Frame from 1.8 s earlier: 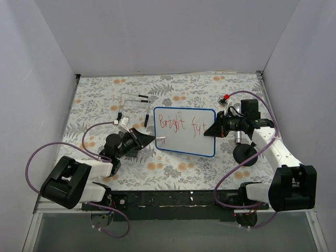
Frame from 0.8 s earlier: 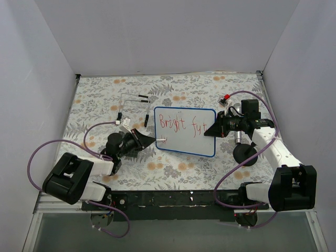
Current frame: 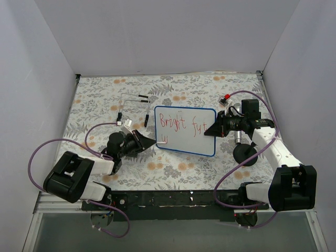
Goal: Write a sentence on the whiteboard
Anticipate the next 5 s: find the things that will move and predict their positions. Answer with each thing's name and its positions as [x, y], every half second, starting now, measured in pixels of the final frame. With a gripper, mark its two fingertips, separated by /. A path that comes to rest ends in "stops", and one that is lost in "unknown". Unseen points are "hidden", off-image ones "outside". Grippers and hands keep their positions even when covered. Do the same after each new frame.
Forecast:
robot's left gripper: [154, 141]/[155, 140] [155, 136]/[156, 135] [156, 136]/[157, 136] [155, 135]/[156, 135] [155, 140]/[156, 140] [157, 138]/[158, 138] [158, 137]/[159, 137] [158, 135]/[159, 135] [157, 137]/[158, 137] [158, 141]/[159, 141] [159, 140]/[160, 139]

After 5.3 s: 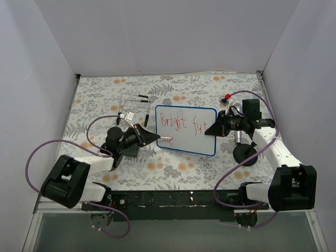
white marker with red tip: [161, 138] [160, 141] [160, 146] [164, 146] [169, 144] [175, 141] [174, 139] [172, 138] [171, 139] [173, 144] [172, 141]
robot's left gripper: [159, 136]/[160, 136] [158, 140]/[159, 140] [158, 145]/[159, 145] [160, 146]/[161, 145] [163, 146]/[164, 146] [173, 139]/[174, 139] [172, 137]/[173, 137] [169, 135]/[170, 135] [168, 137]/[169, 137] [171, 142]/[172, 142] [171, 137]/[172, 137]

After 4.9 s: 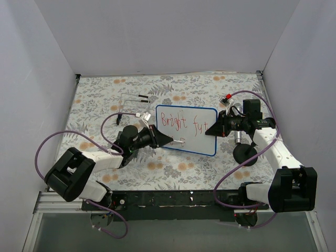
white marker with red tip: [173, 141] [167, 144] [168, 146] [173, 141] [176, 142] [177, 141] [175, 140] [175, 146] [178, 143] [179, 141] [180, 145]
robot's left gripper: [172, 139]/[173, 139] [166, 142]/[167, 142] [167, 144]/[167, 144] [172, 140]/[173, 139] [176, 140]/[176, 140] [175, 139]/[176, 139] [173, 138]/[174, 138] [173, 144]/[174, 144] [176, 141]/[176, 141] [177, 138]/[178, 138] [178, 143]/[179, 143]

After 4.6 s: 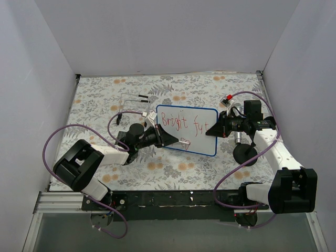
white marker with red tip: [179, 141] [180, 145] [179, 138] [178, 132] [179, 136] [180, 140] [181, 143] [183, 138] [182, 133] [183, 136] [185, 142]
robot's left gripper: [177, 139]/[178, 139] [179, 142]/[180, 142] [177, 131]/[177, 131] [177, 130]/[178, 130] [177, 132]/[178, 132] [179, 139]/[179, 139] [180, 141]/[181, 141] [181, 135]/[182, 135] [181, 129]/[182, 129] [181, 133]/[182, 133] [184, 142]/[185, 142]

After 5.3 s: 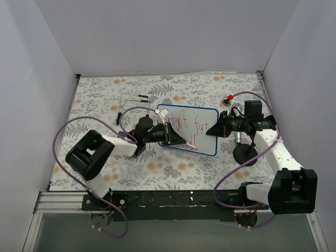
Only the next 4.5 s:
white marker with red tip: [186, 143] [186, 138] [178, 144] [177, 146] [177, 147] [180, 146] [186, 145] [192, 143] [191, 141] [188, 139]
robot's left gripper: [185, 141]/[186, 141] [185, 135]/[186, 135] [177, 141]/[178, 141] [175, 145]/[176, 145] [176, 145]/[177, 145] [177, 146]/[178, 146] [186, 143]/[187, 143] [190, 141]/[191, 141] [189, 138]/[190, 139] [186, 136]/[187, 136]

